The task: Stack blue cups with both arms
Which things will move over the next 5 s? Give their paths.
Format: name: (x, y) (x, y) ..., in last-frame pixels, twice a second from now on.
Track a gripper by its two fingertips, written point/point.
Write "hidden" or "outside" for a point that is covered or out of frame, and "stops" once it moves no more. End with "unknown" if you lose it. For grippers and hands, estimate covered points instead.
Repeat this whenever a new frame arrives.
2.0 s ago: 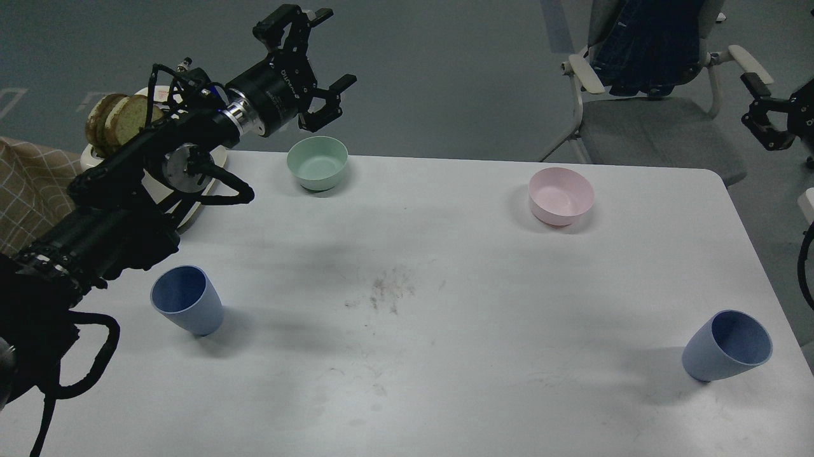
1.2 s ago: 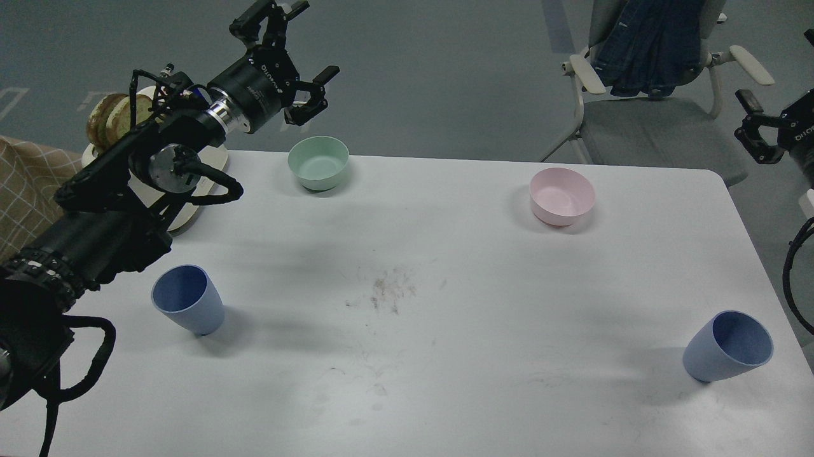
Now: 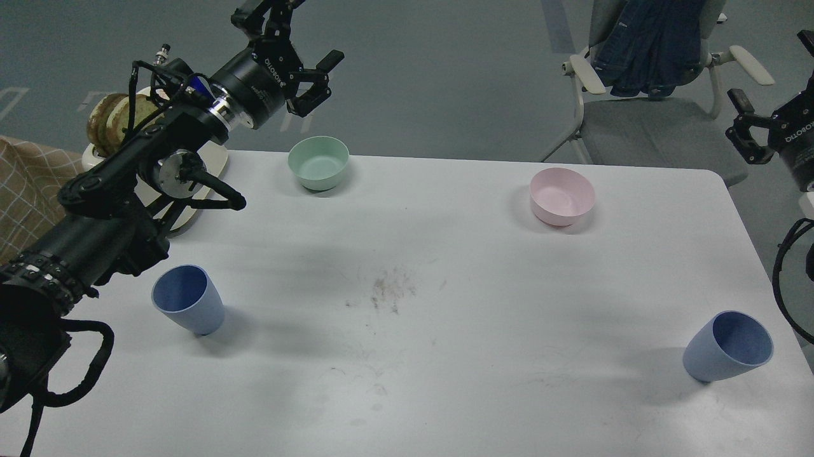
blue cup: (188, 300) (188, 300) (188, 300) (188, 300) (188, 300) (188, 300) (189, 300) (196, 299) (243, 271) (405, 242) (451, 266)
robot's left gripper: outside/(339, 51) outside/(340, 52) outside/(302, 29) (228, 133)/(195, 131) (203, 266)/(166, 243) (191, 269)/(154, 252) (201, 285)/(170, 272) (185, 281)/(185, 281) (223, 252)/(223, 252) (403, 204)/(403, 204) (444, 243)/(444, 243)
robot's right gripper: (805, 33)/(738, 85) (801, 37)/(733, 89) (800, 37)/(733, 89) (786, 42)/(721, 93) (783, 44)/(718, 94) (775, 48)/(711, 97) (774, 54)/(711, 103) (771, 59)/(709, 108) (780, 52)/(716, 101) outside/(731, 19) outside

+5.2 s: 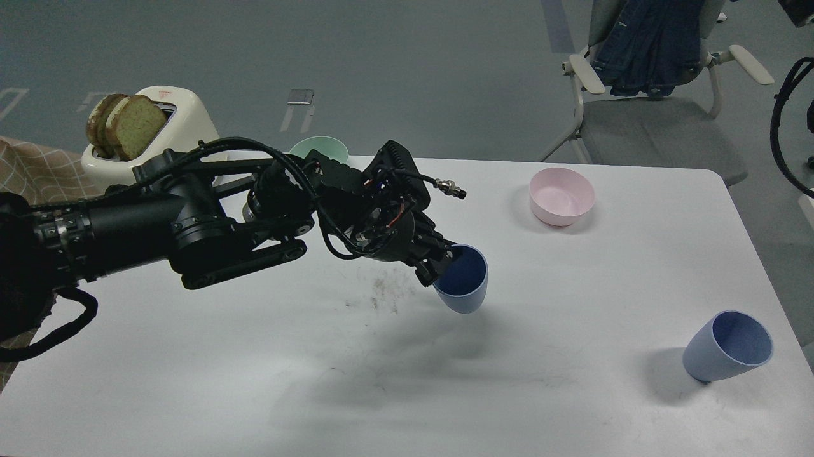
blue cup: (460, 278) (461, 287) (459, 292) stops
blue cup: (726, 347) (726, 347) (726, 347) (726, 347) (726, 347) (726, 347) (726, 347) (726, 347) (726, 347) (726, 337) (716, 264)
robot's left gripper: (454, 253)/(454, 253) (449, 272)/(449, 272) (458, 290)/(441, 255) (490, 242)/(462, 204) (462, 24)/(433, 63) (482, 42)/(465, 92) (502, 53)/(483, 103) (502, 56)/(483, 105) (498, 61)/(480, 111) stops
robot's right gripper: outside outside outside outside outside outside (766, 300)/(809, 314) (752, 322)/(791, 334) (739, 335)/(754, 341) (748, 341)/(748, 341) (795, 215)/(795, 215)

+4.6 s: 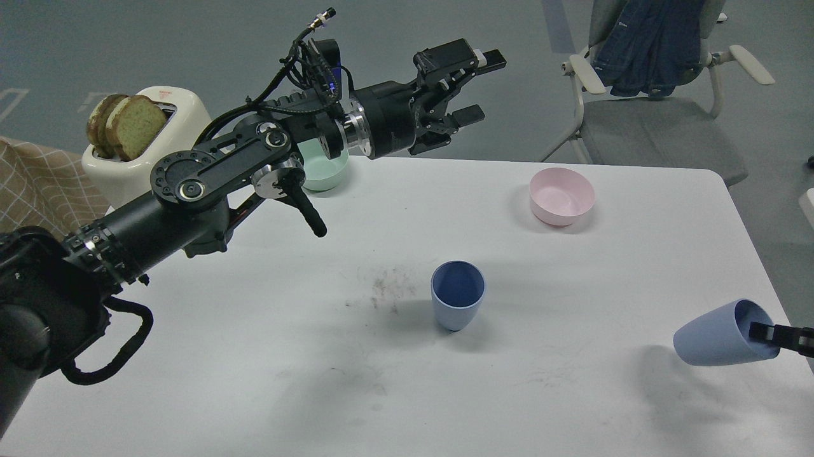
blue cup: (726, 334) (711, 236) (643, 161) (542, 189) (493, 234) (472, 257) (462, 270) (461, 272) stops
robot's left gripper: (499, 60)/(482, 110) (493, 60)/(475, 109) (461, 46)/(445, 95) (450, 43)/(434, 91) (447, 43)/(432, 91) (442, 40)/(427, 89) (436, 38)/(422, 87) (433, 36)/(419, 85) (435, 37)/(421, 86) (435, 37)/(420, 86) (391, 24)/(380, 74)
robot's right gripper: (750, 333)/(750, 333) (780, 194)/(780, 194) (652, 118)/(652, 118) (546, 180)/(546, 180) (488, 213)/(488, 213) (466, 235)/(466, 235) (467, 248)/(467, 248) (462, 252)/(465, 247) (463, 255)/(470, 241) (463, 268)/(483, 225) outside

